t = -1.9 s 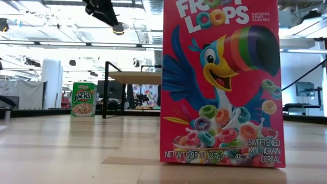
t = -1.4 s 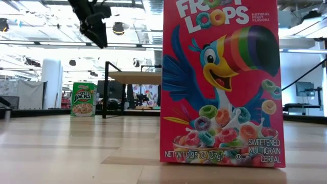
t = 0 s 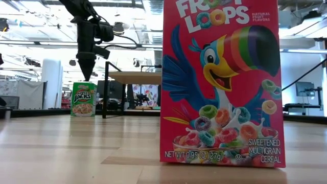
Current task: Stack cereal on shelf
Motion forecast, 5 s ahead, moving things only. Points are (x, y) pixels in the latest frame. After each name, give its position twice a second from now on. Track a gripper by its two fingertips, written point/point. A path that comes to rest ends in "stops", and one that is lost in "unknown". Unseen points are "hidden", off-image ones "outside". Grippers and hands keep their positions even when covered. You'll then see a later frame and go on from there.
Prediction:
green Apple Jacks cereal box: (83, 99) (83, 99) (83, 99) (83, 99) (83, 99) (83, 97) (85, 85) (97, 64) (112, 44) (123, 40) (129, 46)
robot's left gripper: (87, 79)/(87, 80) (86, 80)/(84, 80) (85, 81)/(83, 81) (83, 91)/(81, 90) (82, 91)/(80, 90) (80, 90)/(78, 89) (82, 78)/(81, 76) (93, 57)/(93, 56) (107, 37)/(108, 36) (117, 34)/(117, 33) (123, 40)/(122, 40)

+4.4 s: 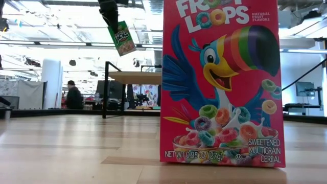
green Apple Jacks cereal box: (122, 38) (128, 44) (134, 50) (137, 52) (136, 57) (137, 59) (137, 59) (137, 59) (138, 60) (140, 60) (142, 60)
robot's left gripper: (116, 33)/(116, 33) (122, 39)/(121, 38) (129, 45)/(128, 44) (130, 47)/(130, 46) (131, 56)/(131, 54) (132, 56)/(132, 54) (132, 56)/(132, 54) (132, 56)/(132, 54) stops

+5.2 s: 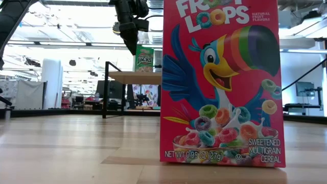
robot's left gripper: (135, 56)/(134, 54) (128, 57)/(129, 56) (129, 55)/(133, 53) (130, 55)/(134, 54) (128, 55)/(132, 55) (127, 54)/(130, 55) (118, 53)/(121, 54) (119, 35)/(122, 34) (126, 16)/(128, 13) (134, 2)/outside outside
robot's right gripper: (206, 14)/(209, 21) (206, 14)/(209, 21) (206, 14)/(209, 21) (206, 14)/(209, 21) (206, 14)/(209, 21) (206, 14)/(209, 21) (206, 14)/(209, 21) (206, 14)/(209, 21) (206, 14)/(209, 21) (206, 11)/(208, 19) (205, 2)/(204, 12)

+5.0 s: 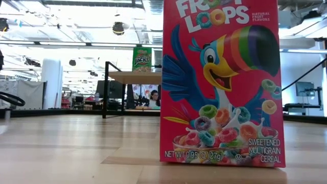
robot's left gripper: outside outside outside outside (100, 4)/outside (100, 12)/(104, 1) (108, 9)/outside stops
robot's right gripper: (205, 2)/(204, 12) outside/(200, 3) outside outside outside outside outside (185, 15)/(181, 25) (183, 43)/(179, 49) (186, 43)/(182, 51) (187, 43)/(183, 51)

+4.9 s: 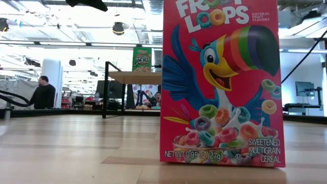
robot's right gripper: (189, 40)/(183, 49) (185, 50)/(183, 56) (185, 58)/(182, 63) (180, 73)/(178, 76) (182, 75)/(180, 77) (186, 73)/(184, 75) (191, 79)/(189, 81) (193, 79)/(191, 82) (194, 77)/(192, 80) (197, 55)/(193, 59) (202, 32)/(198, 37)

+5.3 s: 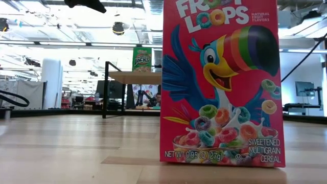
robot's right gripper: (208, 26)/(205, 30) (217, 39)/(215, 40) (217, 41)/(215, 44) (215, 42)/(212, 44) (215, 43)/(212, 45) (215, 43)/(212, 45) (215, 43)/(212, 45) (215, 43)/(212, 45) (215, 46)/(213, 49) stops

